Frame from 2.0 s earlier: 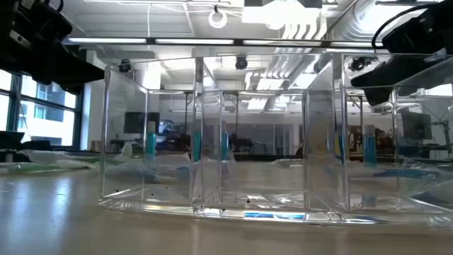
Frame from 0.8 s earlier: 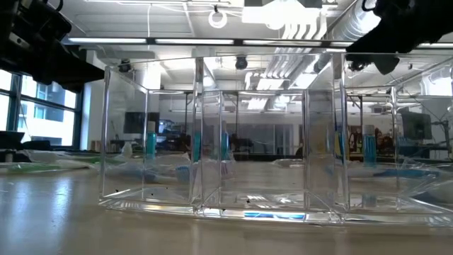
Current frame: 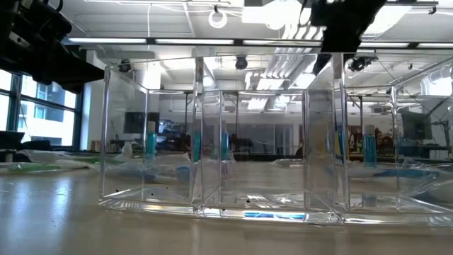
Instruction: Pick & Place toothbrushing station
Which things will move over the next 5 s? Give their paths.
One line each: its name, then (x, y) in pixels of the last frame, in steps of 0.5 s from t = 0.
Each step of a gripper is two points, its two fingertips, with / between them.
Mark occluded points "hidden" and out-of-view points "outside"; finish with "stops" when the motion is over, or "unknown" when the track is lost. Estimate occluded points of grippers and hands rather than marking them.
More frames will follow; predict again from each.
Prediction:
wrapped orange toothbrush: (294, 164) (294, 164) (294, 164) (294, 164) (294, 163) (293, 114) (290, 42) hidden hidden (312, 8) (324, 14)
small blue mouthwash bottle: (369, 147) (369, 147) (369, 147) (369, 147) (368, 148) (363, 159) (361, 163) stops
left gripper: (104, 76)/(105, 72) (104, 76)/(105, 72) (104, 76)/(105, 72) (104, 76)/(105, 72) (104, 76)/(105, 72) (104, 76)/(105, 72) (104, 76)/(105, 72) (101, 76)/(103, 71) (94, 74)/(96, 69) (88, 77)/(89, 72) (86, 78)/(87, 73)
right gripper: (314, 73)/(319, 71) (299, 125)/(297, 120) (302, 157)/(296, 154) (304, 164)/(298, 157) (304, 166)/(300, 160) (299, 119)/(295, 116) (292, 48)/(287, 45) outside outside outside outside

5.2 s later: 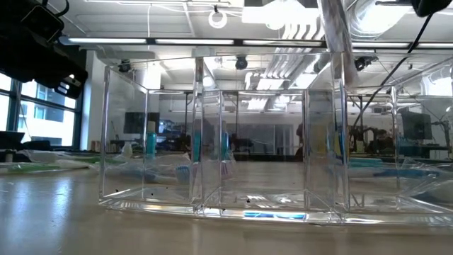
clear acrylic organizer: (280, 138) (279, 138) (278, 139) (267, 138) stops
wrapped orange toothbrush: (333, 18) (329, 54) (326, 90) (318, 99) (316, 97) (318, 95) (320, 92) (324, 103) (326, 108) stops
right gripper: outside outside (294, 25)/(296, 19) (283, 27)/(285, 20) (279, 12)/(294, 24) (286, 15)/(299, 14) (294, 23)/(301, 0) (298, 5)/(309, 0) outside outside (311, 2)/(323, 0)

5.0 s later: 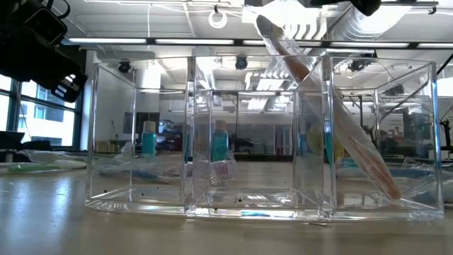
small blue mouthwash bottle: (355, 163) (355, 163) (355, 163) (355, 163) (355, 163) (355, 163) (355, 163) (355, 163) (355, 158) (355, 136) (355, 114)
right gripper: (311, 2)/(323, 0) (324, 27)/(331, 40) (338, 78)/(354, 83) (339, 110)/(355, 110) (338, 139)/(357, 139) (339, 157)/(362, 156) (342, 162)/(360, 162) (343, 163)/(356, 162) (344, 159)/(355, 158) (345, 139)/(355, 135) (347, 119)/(355, 112)

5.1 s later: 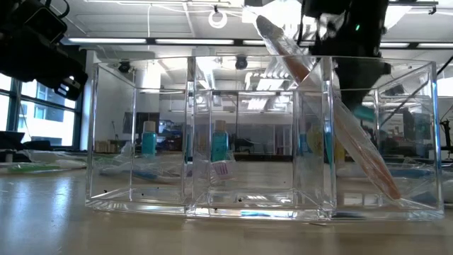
small blue mouthwash bottle: (355, 110) (324, 38) (308, 1) hidden hidden (190, 172) stops
left gripper: (84, 74)/(86, 69) (82, 33)/(84, 30) (93, 21)/(96, 17) (93, 1)/(97, 0) (138, 19)/(143, 16) (155, 48)/(160, 46) (115, 59)/(151, 65) (130, 108)/(167, 111) (143, 150)/(180, 151) (142, 173)/(181, 165) (144, 176)/(182, 167)
right gripper: (347, 115)/(355, 107) (316, 34)/(328, 31) (303, 0)/(315, 0) outside outside outside outside outside outside outside outside

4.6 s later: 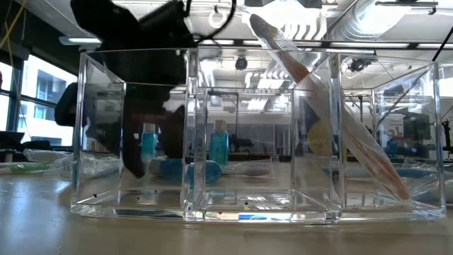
small blue mouthwash bottle: (186, 171) (187, 171) (191, 171) (173, 166) (157, 140) (148, 68) hidden hidden hidden hidden hidden
left gripper: (140, 178)/(180, 167) (144, 176)/(182, 167) (161, 178)/(181, 169) (145, 174)/(164, 165) (134, 142)/(148, 134) (127, 69)/(137, 56) outside outside outside outside outside

